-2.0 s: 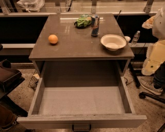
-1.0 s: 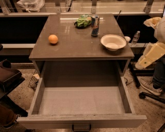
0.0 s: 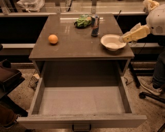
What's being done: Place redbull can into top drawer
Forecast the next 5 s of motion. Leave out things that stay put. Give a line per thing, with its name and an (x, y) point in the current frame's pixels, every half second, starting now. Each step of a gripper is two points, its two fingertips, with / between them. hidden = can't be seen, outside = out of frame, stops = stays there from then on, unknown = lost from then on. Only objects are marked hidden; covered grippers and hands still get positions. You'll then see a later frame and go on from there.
Red Bull can: (95, 26) (95, 26) (95, 26) (95, 26) (95, 26) (95, 26) (95, 26) (93, 26) (92, 26) (93, 22) (100, 13)
robot gripper: (120, 40)/(144, 2) (117, 40)/(141, 7) (104, 36)/(128, 15) (94, 30)/(117, 17) (88, 28)/(112, 17) (85, 26)/(107, 16) (82, 25)/(101, 15) (86, 22)/(92, 17) (86, 22)/(90, 18) (87, 17)/(91, 13) (93, 7)/(98, 3)

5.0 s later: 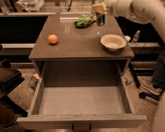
Red Bull can: (100, 13) (105, 17) (111, 28) (111, 32) (110, 36) (106, 43) (96, 57) (88, 67) (84, 74) (81, 79) (78, 84)
robot gripper: (93, 7)/(98, 3) (98, 10)/(102, 5) (104, 22)/(109, 15) (103, 27)/(108, 19) (102, 32)/(107, 23) (99, 40)/(103, 31) (89, 54)/(93, 46) (82, 65)/(85, 58) (78, 72)/(81, 66) (75, 78)/(79, 71) (73, 83)/(76, 76)

